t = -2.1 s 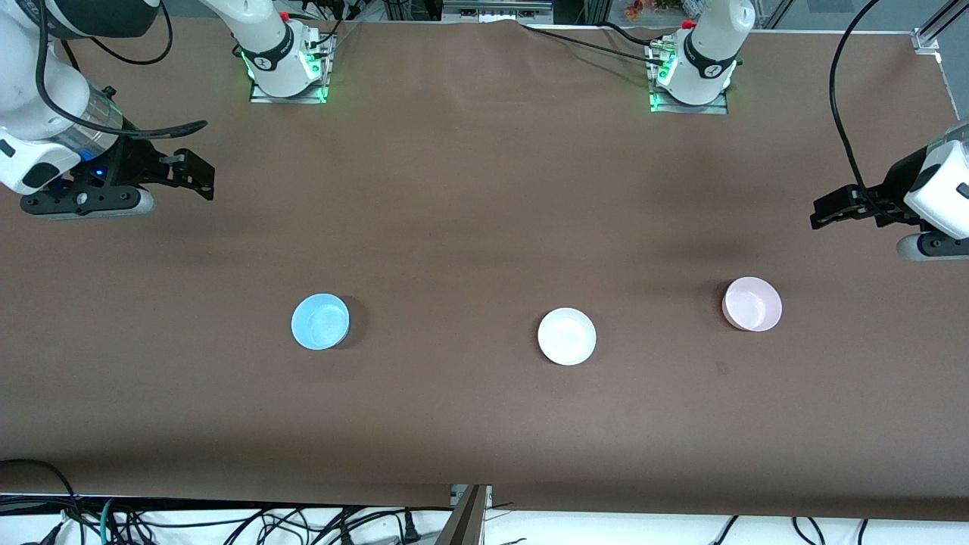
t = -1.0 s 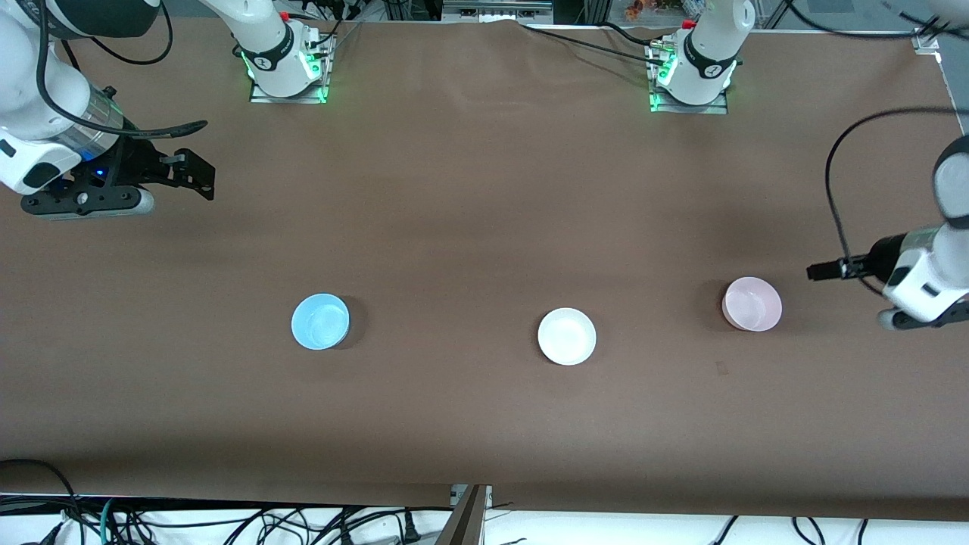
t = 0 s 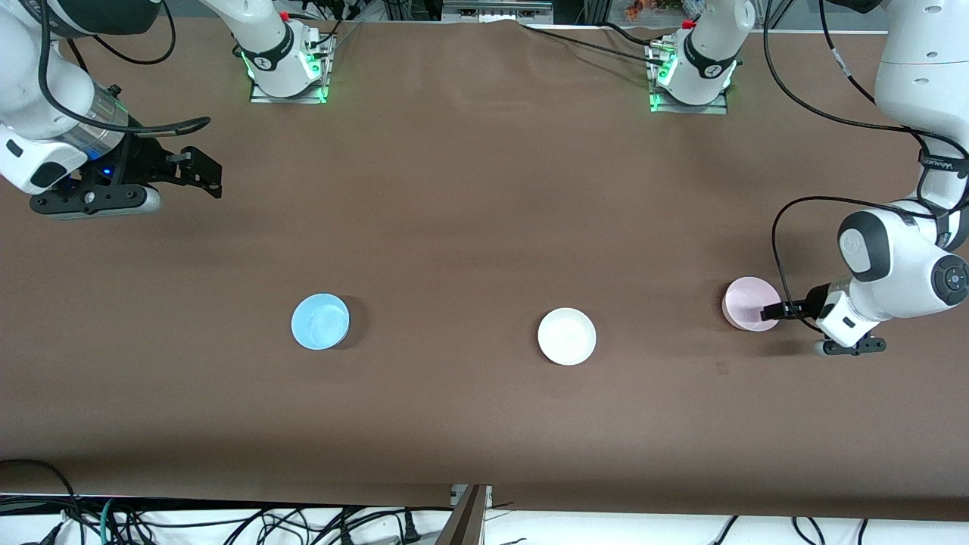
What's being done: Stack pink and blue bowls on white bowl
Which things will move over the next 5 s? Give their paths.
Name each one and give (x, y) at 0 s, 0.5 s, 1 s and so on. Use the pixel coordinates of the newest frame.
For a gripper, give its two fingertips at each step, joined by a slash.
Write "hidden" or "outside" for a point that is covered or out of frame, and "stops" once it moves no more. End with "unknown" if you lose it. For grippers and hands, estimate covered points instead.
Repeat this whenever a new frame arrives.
pink bowl: (753, 304) (744, 315) (735, 325) (700, 333) (606, 330) (573, 330) stops
blue bowl: (321, 321) (321, 321) (321, 321) (321, 321) (321, 321) (321, 321) (321, 321) (342, 322) (389, 317) (447, 318) (505, 320)
robot's left gripper: (763, 317)/(798, 315) (772, 316)/(786, 316) (777, 316)/(778, 316) (727, 334)/(727, 334) (619, 328)/(620, 328) (595, 325)/(596, 325) (590, 328)/(591, 328) (589, 330)/(590, 330) (590, 331)/(591, 331) (583, 335)/(603, 333) (697, 322)/(744, 313)
robot's right gripper: (158, 198)/(217, 194) (165, 202)/(223, 197) (169, 208)/(227, 202) (201, 239)/(253, 235) (232, 280)/(279, 275) (262, 319)/(301, 314) (283, 322)/(301, 320) (313, 324)/(314, 324) (361, 315)/(362, 315) (420, 301)/(421, 301) (480, 303)/(481, 303)

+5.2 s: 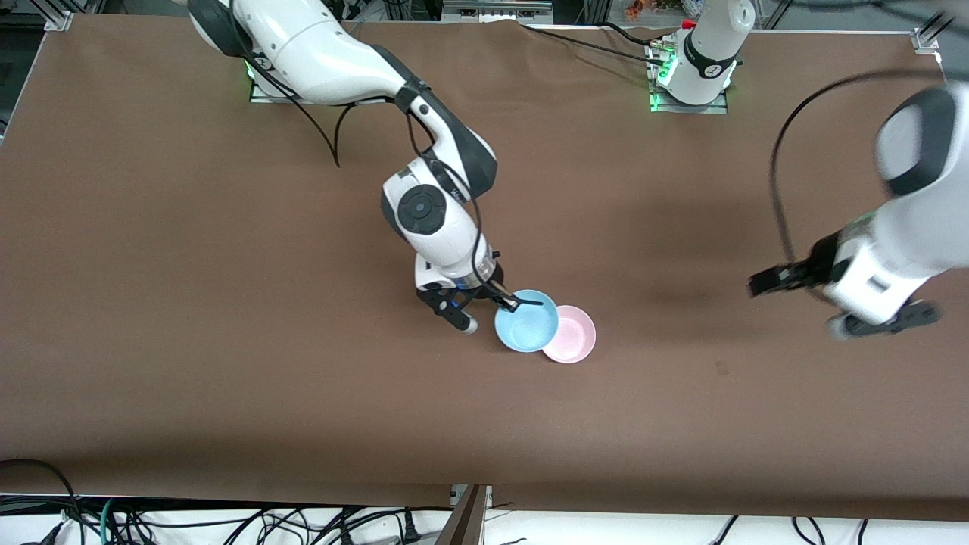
blue bowl: (527, 321) (561, 322) (569, 320) (568, 324) (568, 324) (566, 324) (562, 324) stops
robot's left gripper: (754, 288)/(805, 279) (807, 233)/(867, 225) stops
robot's right gripper: (505, 306)/(506, 306) (542, 306)/(543, 307) (552, 304)/(552, 304) (550, 310)/(551, 310) (549, 311)/(550, 311) (546, 312)/(547, 313) (538, 312)/(538, 312) (535, 312)/(536, 312) (533, 310)/(540, 313) (514, 300)/(547, 316) (388, 306)/(434, 321)

